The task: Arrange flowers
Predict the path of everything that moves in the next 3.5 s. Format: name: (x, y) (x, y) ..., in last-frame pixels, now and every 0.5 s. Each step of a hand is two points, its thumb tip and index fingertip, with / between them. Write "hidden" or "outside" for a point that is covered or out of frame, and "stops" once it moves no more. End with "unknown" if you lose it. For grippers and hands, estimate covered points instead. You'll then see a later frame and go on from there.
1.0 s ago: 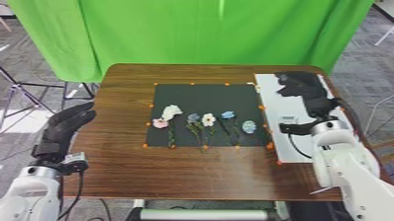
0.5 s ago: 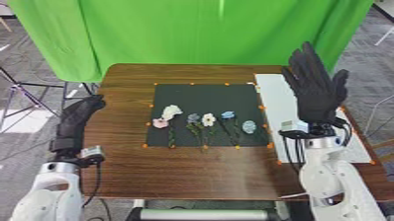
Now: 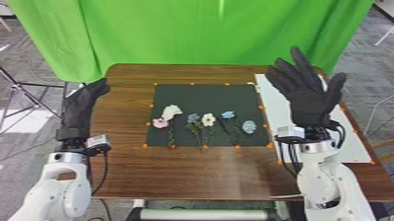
left robot hand: (109, 89)/(105, 80) (112, 93)/(109, 86) (116, 97)/(113, 91) (117, 101)/(114, 95) stops
right robot hand: (343, 75)/(294, 49) (340, 74)/(303, 46) (337, 73)/(311, 43) (340, 71)/(318, 40) (349, 69)/(321, 40) (340, 73)/(314, 46) (307, 82)/(294, 55) (274, 90)/(273, 65)

